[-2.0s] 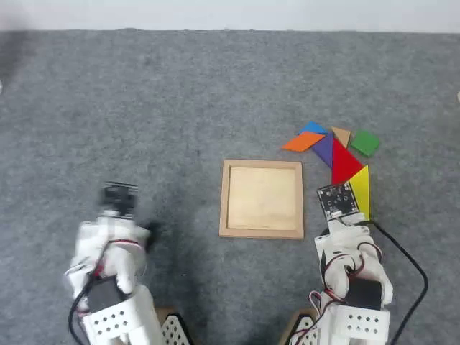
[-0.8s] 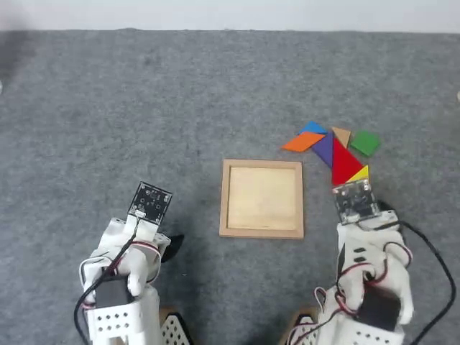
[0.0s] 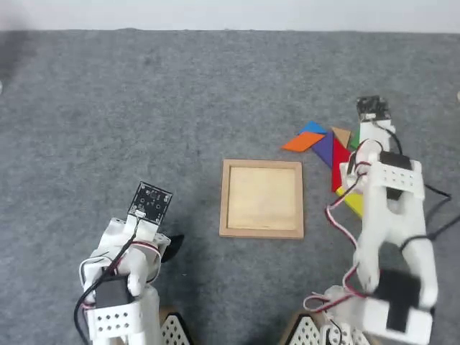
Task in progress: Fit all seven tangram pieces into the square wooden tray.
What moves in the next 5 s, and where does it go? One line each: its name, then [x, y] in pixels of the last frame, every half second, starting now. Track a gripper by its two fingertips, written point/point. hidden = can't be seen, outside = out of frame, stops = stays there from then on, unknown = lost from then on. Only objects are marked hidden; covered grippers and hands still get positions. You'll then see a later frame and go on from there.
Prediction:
yellow large triangle: [355, 193] [355, 193] [358, 196] [360, 199] [361, 200] [361, 200] [359, 198] [343, 183] [338, 176] stops
red large triangle: [344, 165] hidden hidden [345, 160] [345, 160] [345, 160] [344, 159] [335, 149] [333, 144] hidden [333, 144]
orange parallelogram: [303, 142] [303, 142] [303, 142] [302, 142] [302, 142] [302, 142] [302, 142] [298, 139] stops
purple medium triangle: [325, 149] [325, 149] [325, 149] [324, 149] [324, 149] [324, 149] [324, 149] [318, 149] [312, 148] stops
right gripper: [357, 165]/[386, 162] [339, 175]/[369, 165] [343, 178]/[372, 169] [346, 181]/[375, 172] [344, 188]/[375, 176] [341, 194]/[374, 180] [341, 196]/[373, 181] [341, 194]/[367, 180] [347, 180]/[374, 170] [331, 161]/[359, 152] [330, 157]/[359, 155]

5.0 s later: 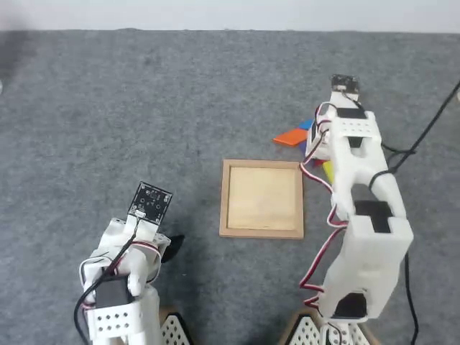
yellow large triangle: [338, 176] [342, 179] [346, 184] [346, 184] [347, 184] [347, 185] [347, 184] [346, 183] [341, 177] [313, 173] [273, 174]
right gripper: [330, 157]/[359, 155] [330, 165]/[361, 166] [329, 181]/[362, 178] [328, 185]/[360, 172] [326, 190]/[357, 173] [323, 192]/[354, 177] [325, 191]/[349, 177] [325, 189]/[345, 175] [322, 179]/[341, 167] [301, 177]/[316, 165] [267, 186]/[279, 170]

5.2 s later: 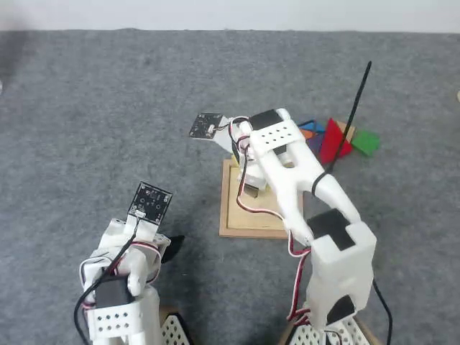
yellow large triangle: [257, 175] [291, 201] [291, 201] [291, 201] [289, 202] [275, 206] [263, 211] [258, 211] [256, 206] [256, 202] [256, 202]
right gripper: [254, 189]/[264, 172] [268, 187]/[280, 165] [311, 178]/[321, 165] [330, 196]/[336, 188] [323, 201]/[330, 194] [302, 198]/[307, 192] [277, 203]/[282, 197] [266, 205]/[271, 200] [259, 199]/[264, 194] [254, 192]/[259, 188] [244, 211]/[250, 207]

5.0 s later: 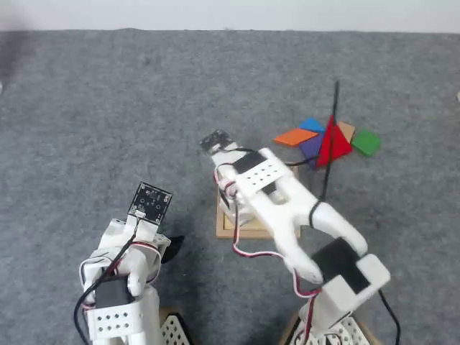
yellow large triangle: [256, 202] [259, 197] [263, 191] [265, 190] [265, 196] [265, 198] [265, 198] [265, 197] [264, 194] [263, 186] [262, 176]
right gripper: [244, 211]/[250, 207] [236, 197]/[241, 193] [243, 187]/[249, 184] [248, 175]/[254, 172] [274, 154]/[280, 151] [270, 172]/[276, 169] [256, 202]/[262, 198] [246, 207]/[251, 203] [244, 199]/[251, 195] [248, 187]/[254, 184] [255, 174]/[262, 172]

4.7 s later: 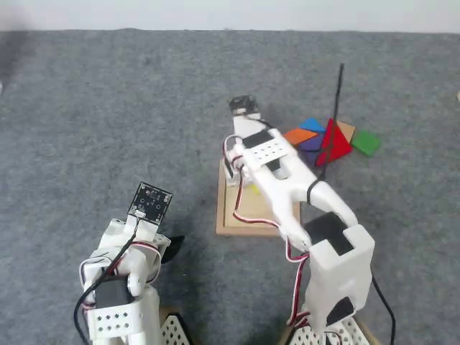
red large triangle: [333, 144] [333, 144] [333, 144] [333, 144] [333, 144] [335, 146] [336, 147] [337, 148] [337, 150] [336, 154] [335, 159]
purple medium triangle: [312, 148] [312, 148] [312, 148] [312, 148] [312, 148] [306, 150] [303, 151] stops
green square: [365, 143] [365, 143] hidden hidden hidden hidden hidden [368, 142] [368, 141] [371, 140] [373, 138]
right gripper: [249, 180]/[255, 178] [259, 170]/[266, 168] [284, 160]/[296, 157] [309, 150]/[326, 147] [327, 143]/[350, 141] [319, 152]/[351, 150] [316, 156]/[353, 152] [318, 155]/[356, 150] [321, 153]/[358, 145] [322, 158]/[359, 151] [324, 164]/[361, 157]

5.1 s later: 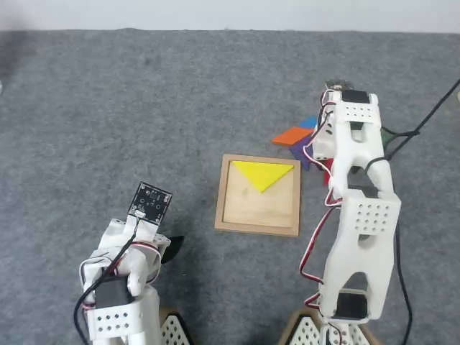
red large triangle: [335, 160] [337, 151] [340, 142] [340, 140] [339, 141] [330, 151] [321, 149] [308, 165] [290, 188] [288, 194] [260, 226]
right gripper: [324, 165]/[361, 158] [332, 161]/[363, 148] [339, 157]/[366, 137] [338, 159]/[363, 135] [334, 166]/[358, 141] [326, 170]/[343, 148] [315, 153]/[328, 138] [302, 171]/[315, 155] [281, 191]/[294, 175] [280, 197]/[293, 183] [249, 224]/[264, 211]

